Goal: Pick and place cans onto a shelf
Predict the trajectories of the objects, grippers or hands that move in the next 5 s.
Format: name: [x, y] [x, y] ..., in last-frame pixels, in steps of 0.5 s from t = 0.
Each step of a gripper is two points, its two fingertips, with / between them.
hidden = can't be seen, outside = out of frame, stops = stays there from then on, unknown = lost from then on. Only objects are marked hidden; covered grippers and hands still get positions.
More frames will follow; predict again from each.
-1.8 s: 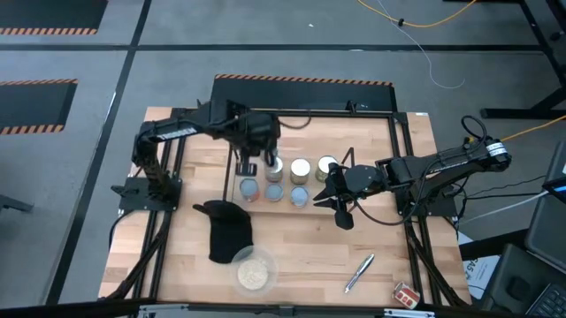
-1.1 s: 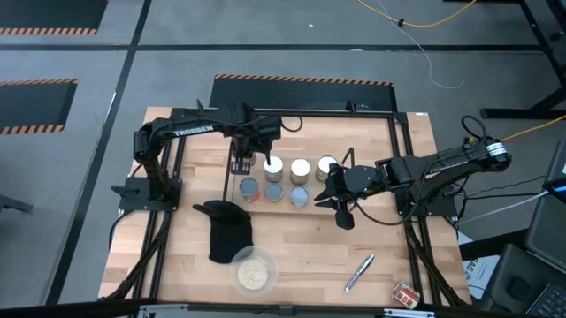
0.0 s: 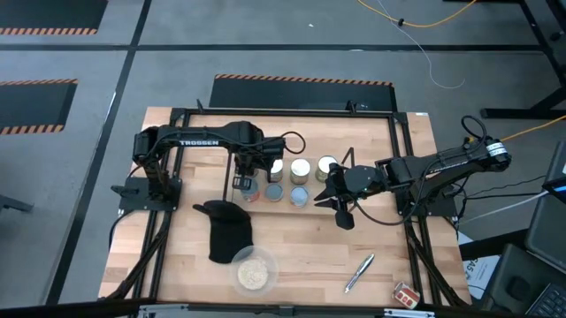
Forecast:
robot's left gripper: [247, 167]/[247, 170] [250, 165]/[249, 169] [279, 193]/[278, 197] [281, 218]/[280, 222] [280, 224]/[279, 228] stops
robot's right gripper: [315, 206]/[315, 201] [321, 212]/[320, 207] [350, 251]/[349, 247] [370, 294]/[369, 289] outside/[401, 315] [401, 298]/[403, 294] [398, 294]/[400, 290] [401, 295]/[403, 291] [398, 295]/[400, 291] [390, 289]/[392, 285] [390, 294]/[391, 289]

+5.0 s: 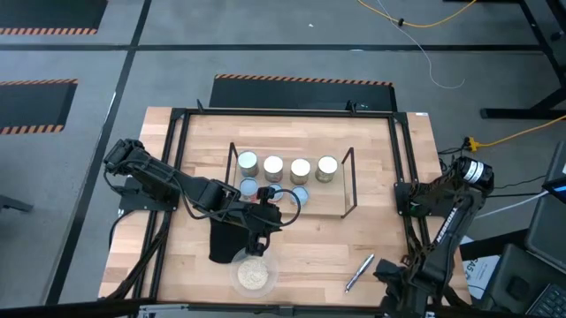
red labelled can: hidden hidden hidden hidden hidden hidden hidden hidden [328, 257] [316, 217] [323, 203]
robot's left gripper: [283, 225]/[283, 229] [283, 225]/[283, 229] [283, 225]/[283, 229] [283, 225]/[283, 229] [283, 225]/[283, 229] [283, 226]/[282, 230] [254, 240]/[252, 245] [256, 258]/[255, 263] [260, 252]/[260, 257] [264, 246]/[263, 251] [264, 246]/[263, 251]
robot's right gripper: [390, 294]/[391, 289] [383, 295]/[385, 291] [388, 288]/[393, 283] [390, 279]/[400, 274] [387, 276]/[396, 272] [388, 275]/[394, 272] [390, 275]/[391, 274] [372, 292]/[372, 290] [333, 269]/[332, 267] [326, 221]/[325, 220] [329, 205]/[329, 204]

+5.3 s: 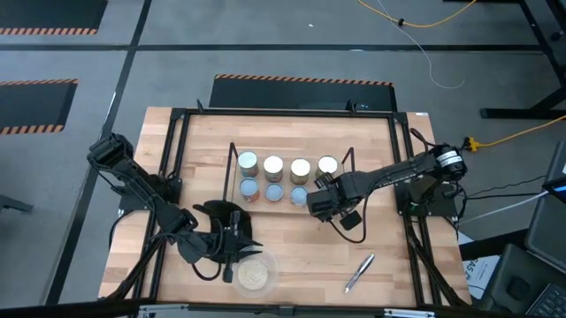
robot's left gripper: [264, 246]/[263, 251] [264, 246]/[263, 251] [265, 244]/[264, 249] [265, 204]/[265, 209] [220, 183]/[220, 188] [220, 179]/[220, 183] [219, 170]/[219, 175] [222, 166]/[222, 170] [225, 176]/[225, 180] stops
robot's right gripper: [333, 204]/[332, 203] [332, 205]/[330, 203] [330, 207]/[328, 203] [328, 209]/[325, 204] [357, 190]/[356, 184] [364, 196]/[363, 190] [371, 196]/[369, 190] [377, 201]/[374, 196] [367, 206]/[365, 201] [360, 200]/[358, 195] [356, 184]/[356, 179]

